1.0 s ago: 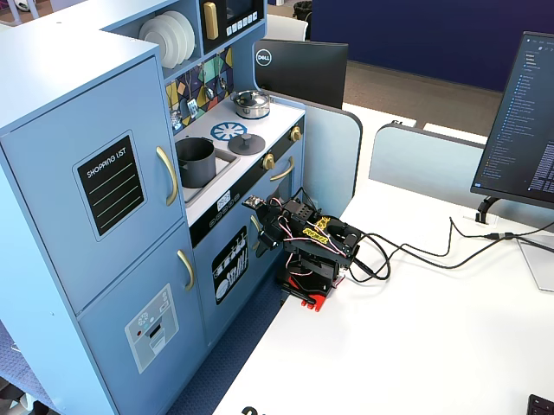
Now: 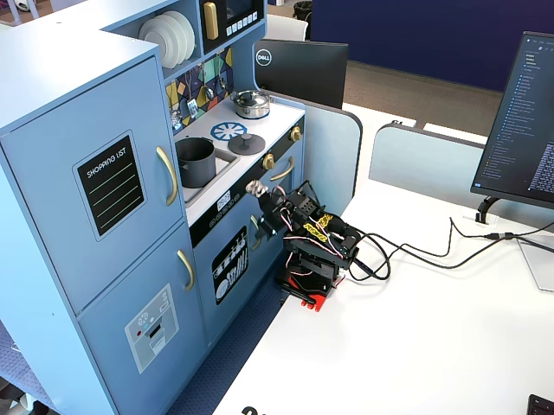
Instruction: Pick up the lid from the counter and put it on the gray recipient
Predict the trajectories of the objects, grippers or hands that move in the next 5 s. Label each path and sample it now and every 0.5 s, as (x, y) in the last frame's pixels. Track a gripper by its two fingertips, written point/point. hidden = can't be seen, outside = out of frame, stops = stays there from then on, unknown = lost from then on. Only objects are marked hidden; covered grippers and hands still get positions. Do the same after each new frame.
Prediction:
gray lid: (247, 144) (247, 144) (247, 144) (247, 144) (247, 144) (247, 144) (247, 144) (248, 143) (248, 141) (248, 136) (241, 118)
black robot gripper: (255, 239)/(258, 238) (247, 176)/(250, 174) (251, 140)/(261, 137) (245, 134)/(264, 130) (242, 142)/(260, 136) (239, 147)/(258, 140) (238, 142)/(256, 137) (241, 139)/(252, 136) (242, 136)/(250, 134) (241, 131)/(249, 129) (236, 113)/(243, 111)

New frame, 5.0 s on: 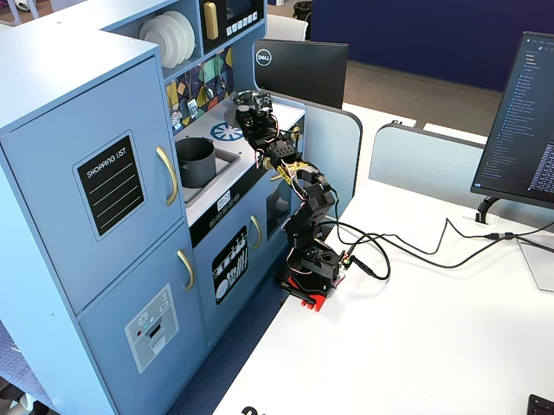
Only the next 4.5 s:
gray lid: (241, 118) (220, 123) (211, 131) (203, 139) (194, 147) stops
black robot gripper: (236, 113)/(243, 111) (216, 118)/(222, 115) (205, 127)/(211, 123) (194, 136)/(200, 131) (183, 145)/(190, 138) (185, 146)/(189, 138) (181, 149)/(194, 136) (202, 164)/(220, 149) (242, 211)/(248, 205) (257, 247)/(260, 245)

